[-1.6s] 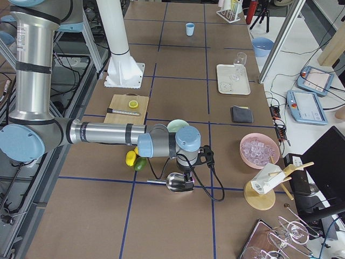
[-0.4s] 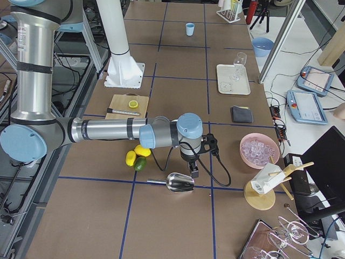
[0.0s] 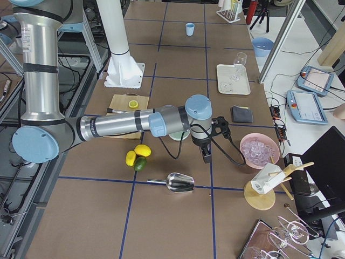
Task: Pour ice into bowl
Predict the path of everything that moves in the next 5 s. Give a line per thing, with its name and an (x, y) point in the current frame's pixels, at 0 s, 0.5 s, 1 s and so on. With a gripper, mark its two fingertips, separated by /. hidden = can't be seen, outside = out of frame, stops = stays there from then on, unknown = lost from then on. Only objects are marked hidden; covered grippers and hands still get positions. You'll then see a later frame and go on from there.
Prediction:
light green bowl: (178, 130) (178, 130) (179, 130) (179, 130) (180, 130) (181, 127) (185, 100) (189, 72) (189, 62) (188, 56) (187, 54)
robot's right gripper: (200, 142)/(207, 159) (200, 127)/(208, 142) (191, 121)/(198, 133) (186, 128)/(192, 139) (185, 135)/(187, 140) (185, 135)/(185, 136) (191, 112)/(191, 113) (192, 79)/(193, 79) (190, 62)/(190, 62) (188, 58)/(188, 58) (188, 58)/(187, 61)

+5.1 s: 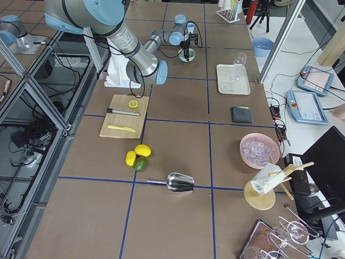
robot's left gripper: outside outside outside outside outside (203, 1)/(199, 4) (197, 14)/(195, 18) (191, 20)/(190, 25) (188, 22)/(187, 28) (188, 24)/(188, 30) (189, 28)/(189, 34)
robot's right gripper: (188, 57)/(188, 61) (198, 50)/(198, 58) (211, 68)/(216, 79) (219, 109)/(229, 122) (204, 143)/(214, 159) (194, 149)/(202, 166) (189, 149)/(198, 166) (188, 149)/(196, 166) stops

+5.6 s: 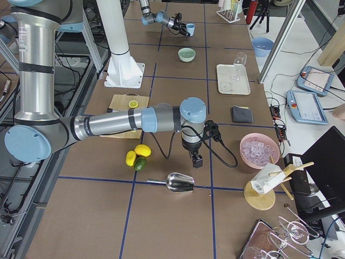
light blue cup: (190, 30) (190, 30) (190, 30) (191, 29) (191, 29) (190, 28) (191, 30) (191, 33) (192, 36) stops
robot's left gripper: (190, 31)/(190, 36) (191, 30)/(191, 35) (191, 30)/(191, 35) (191, 31)/(192, 35) (192, 30)/(192, 34) (193, 29)/(192, 33) (193, 29)/(190, 34) (194, 30)/(191, 37) (196, 37)/(192, 44) (197, 36)/(193, 44) (199, 35)/(195, 42)
robot's right gripper: (187, 148)/(195, 165) (188, 148)/(196, 165) (188, 148)/(196, 165) (188, 148)/(196, 165) (188, 148)/(196, 165) (187, 151)/(195, 168) (183, 156)/(189, 174) (180, 159)/(186, 178) stops

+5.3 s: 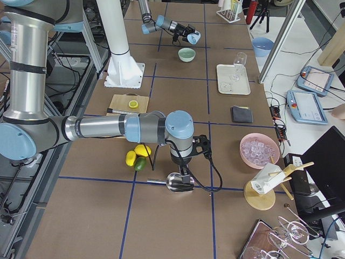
light blue cup: (194, 38) (194, 39) (193, 40) (193, 40) (193, 37) (192, 35) (191, 33) (189, 32) (188, 32) (188, 31) (191, 27)
robot's left gripper: (199, 36)/(196, 42) (198, 39)/(195, 43) (197, 40)/(195, 43) (197, 40)/(195, 42) (197, 37)/(195, 41) (197, 32)/(195, 39) (196, 31)/(193, 39) (194, 32)/(190, 37) (193, 32)/(189, 36) (191, 34)/(188, 37) (192, 29)/(191, 31)

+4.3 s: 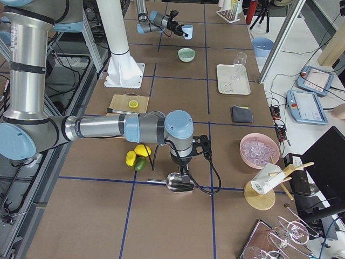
light blue cup: (188, 32) (190, 28) (192, 25) (192, 26) (192, 27) stops
robot's left gripper: (191, 34)/(188, 37) (191, 31)/(189, 33) (195, 26)/(194, 30) (194, 28)/(194, 31) (193, 29)/(193, 33) (193, 30)/(192, 33) (192, 29)/(192, 34) (192, 28)/(191, 33) (191, 25)/(189, 30) (195, 18)/(192, 24) (202, 6)/(198, 14)

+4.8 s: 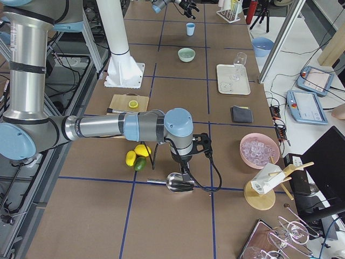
robot's left gripper: (199, 13)/(195, 20) outside/(200, 5) outside outside outside stops
robot's right gripper: (182, 157)/(186, 177) (184, 150)/(189, 169) (189, 133)/(196, 151) (193, 114)/(203, 130) (199, 82)/(206, 95) (193, 57)/(197, 69) (193, 49)/(195, 58) (191, 51)/(193, 58) (188, 58)/(189, 63) (187, 60)/(187, 62) (189, 59)/(189, 59)

